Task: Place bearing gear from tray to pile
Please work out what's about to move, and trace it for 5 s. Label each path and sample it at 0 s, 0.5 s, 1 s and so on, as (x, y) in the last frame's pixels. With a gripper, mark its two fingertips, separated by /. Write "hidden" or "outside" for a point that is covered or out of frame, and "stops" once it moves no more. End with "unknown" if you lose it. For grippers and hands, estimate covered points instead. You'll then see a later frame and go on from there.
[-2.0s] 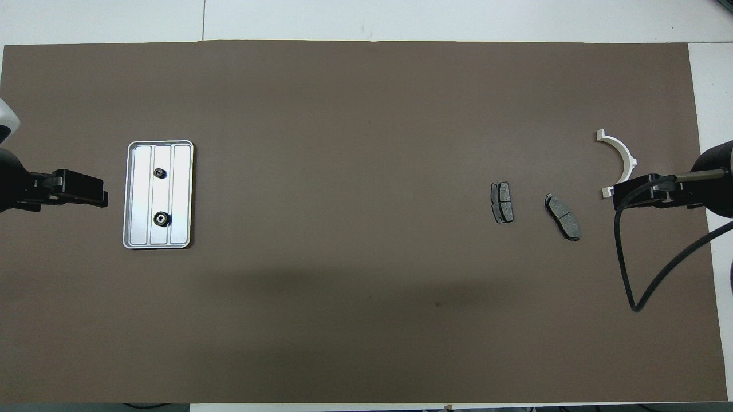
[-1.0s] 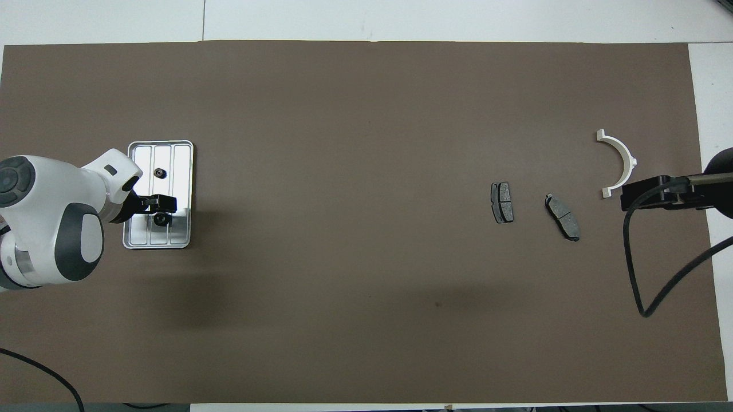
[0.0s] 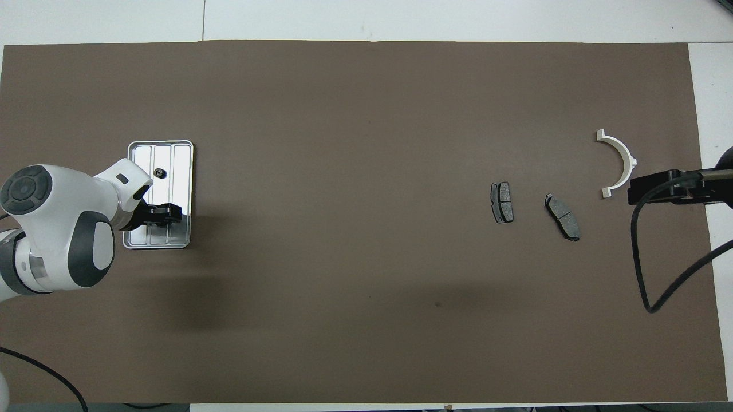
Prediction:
large black bearing gear: (161, 219) (161, 219) hidden hidden hidden hidden hidden (336, 213) (336, 213) hidden hidden
robot's left gripper: (175, 215)/(142, 218) (163, 210)/(148, 212) (247, 179)/(230, 185) (322, 200)/(308, 207) (327, 196)/(314, 204) (339, 202)/(326, 210) (339, 206)/(326, 214) (342, 182)/(308, 203) (158, 141)/(112, 155) (143, 165)/(101, 174) (157, 164)/(117, 172)
robot's right gripper: (705, 196)/(635, 196) (708, 196)/(638, 196) (683, 188)/(617, 189) (627, 171)/(572, 169) (529, 174)/(482, 162) (479, 181)/(437, 167) (509, 164)/(465, 153) (513, 163)/(470, 153) (443, 188)/(404, 171) (362, 216)/(327, 195) (351, 216)/(317, 197)

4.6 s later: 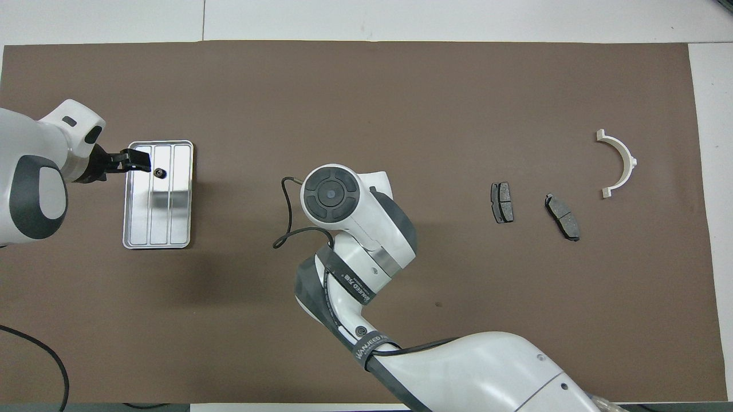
robot's left gripper: (148, 165)/(107, 173) (158, 165)/(119, 173) (163, 169)/(128, 176) (170, 169)/(135, 176) (160, 172)/(150, 174) (152, 146)/(141, 149) (303, 167)/(292, 172) (329, 189)/(321, 194) (338, 193)/(330, 198) (348, 209)/(340, 215) (357, 208)/(339, 219)
robot's right gripper: (356, 214)/(321, 193) (349, 220)/(315, 200) (351, 217)/(321, 200) (344, 214)/(326, 204) (345, 212)/(333, 205) (424, 164)/(407, 160) (564, 125)/(546, 127) (568, 131)/(553, 133) (560, 131)/(546, 133) (570, 128)/(537, 132) (582, 133)/(533, 141)

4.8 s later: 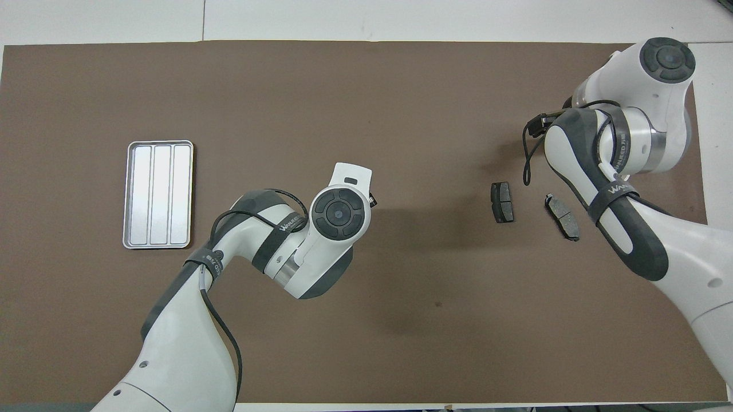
robot's left gripper: (351, 213)/(342, 218) (363, 169)/(326, 192) (210, 115)/(158, 133) (54, 146)/outside (60, 185)/outside (86, 187)/(22, 193) (91, 190)/(27, 195) stops
robot's right gripper: (581, 127)/(536, 135) (560, 143)/(510, 148) (481, 176)/(431, 167) (392, 214)/(352, 193) (363, 221)/(329, 199) (364, 221)/(332, 202) (358, 221)/(338, 207) (355, 216)/(347, 211) (425, 167)/(414, 164) (526, 128)/(515, 128) (519, 129)/(509, 129)

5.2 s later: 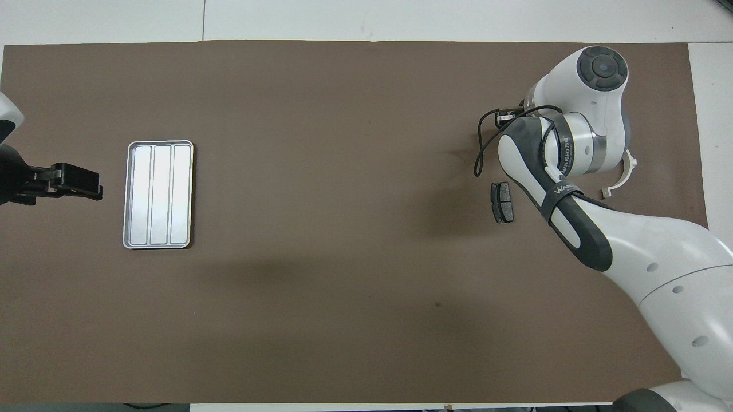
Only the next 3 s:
robot's right gripper: (517, 129)/(507, 129) (529, 126)/(498, 127) (568, 111)/(524, 110) (612, 120)/(560, 117) (715, 207)/(643, 203) (713, 227)/(641, 223) (710, 228)/(638, 224)

